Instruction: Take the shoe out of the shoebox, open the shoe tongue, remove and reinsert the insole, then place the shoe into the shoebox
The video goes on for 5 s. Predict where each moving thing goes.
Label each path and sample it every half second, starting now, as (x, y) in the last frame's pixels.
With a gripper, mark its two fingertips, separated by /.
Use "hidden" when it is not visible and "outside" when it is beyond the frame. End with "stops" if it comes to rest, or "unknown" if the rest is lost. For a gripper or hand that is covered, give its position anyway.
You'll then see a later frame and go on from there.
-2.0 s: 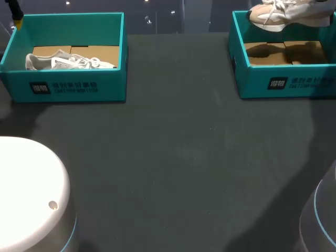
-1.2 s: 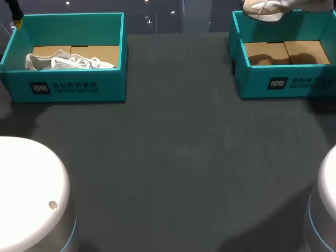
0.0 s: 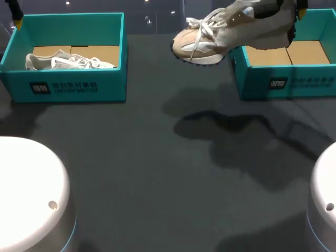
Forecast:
beige and white sneaker: (235, 33) (238, 38) (213, 89) (205, 105) (195, 123) (184, 135) (176, 147) (173, 155) (175, 157) (178, 158) (180, 158)
black insole with white logo: hidden hidden (217, 89) (209, 104) (199, 120) (188, 133) (180, 144) (177, 151) (178, 154) (181, 155) (183, 155)
robot's right gripper: (290, 21)/(297, 20) (293, 27)/(300, 25) (267, 80)/(273, 79) (265, 87)/(271, 86) (246, 115)/(252, 114) (239, 124)/(245, 123) (227, 142)/(232, 141) (220, 151)/(226, 150) (223, 152)/(228, 152) (226, 153)/(231, 152) (227, 154)/(232, 154)

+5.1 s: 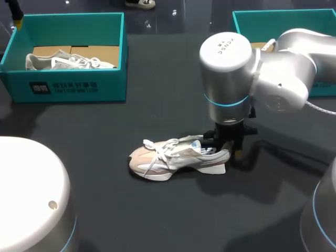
robot's right gripper: (227, 154)/(233, 154) (221, 153)/(237, 151) (212, 145)/(241, 141) (221, 139)/(247, 134) (238, 134)/(261, 125) (259, 143)/(269, 128) (264, 145)/(270, 128) (273, 155)/(275, 134) (271, 159)/(272, 137) (268, 161)/(269, 139) (253, 162)/(253, 139)

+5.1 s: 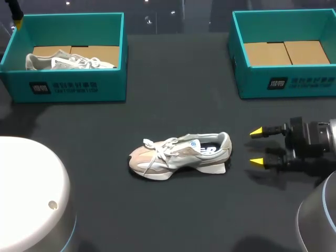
robot's left gripper: (16, 28)/outside (16, 28)/outside (16, 28)/outside (16, 28)/outside (16, 28)/outside (16, 28)/outside (16, 28)/outside (16, 28)/outside (16, 28)/outside (20, 29)/outside (49, 45)/(16, 52)
robot's right gripper: (251, 163)/(251, 139) (238, 164)/(237, 141) (230, 163)/(228, 141) (224, 163)/(222, 141) (220, 165)/(218, 142) (214, 167)/(212, 144) (210, 168)/(208, 145) stops

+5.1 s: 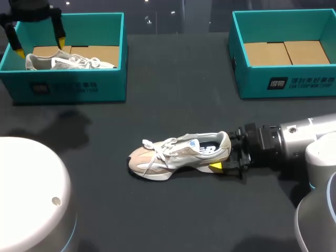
robot's left gripper: (57, 49)/(25, 58) (65, 52)/(39, 67) (92, 71)/(80, 91) (107, 79)/(112, 102) (119, 100)/(137, 119) (130, 107)/(158, 119) (148, 122)/(180, 126) (158, 124)/(187, 126) (169, 133)/(198, 135) (172, 137)/(201, 138) (176, 142)/(202, 144)

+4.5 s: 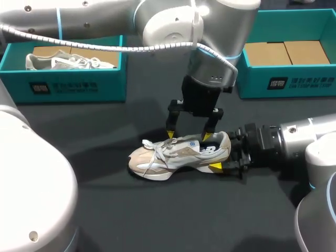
robot's left gripper: (172, 137)/(201, 138) (176, 142)/(202, 144) (174, 145)/(195, 148) (177, 145)/(195, 149) (184, 144)/(196, 148) (185, 143)/(190, 144) (175, 139)/(176, 139) (156, 141)/(157, 141) (146, 148)/(147, 148) (134, 154)/(142, 155) (133, 145)/(149, 146)

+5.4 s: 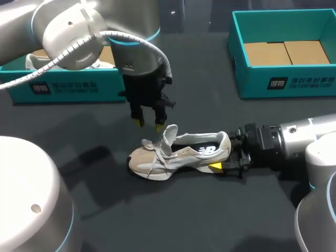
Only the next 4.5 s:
robot's left gripper: (144, 126)/(158, 129) (156, 117)/(157, 118) (164, 120)/(164, 120) (176, 124)/(176, 124) (193, 141)/(193, 141) (198, 148)/(198, 148) (195, 154)/(195, 154) (190, 156)/(188, 162) (193, 158)/(191, 167) (191, 159)/(191, 159)

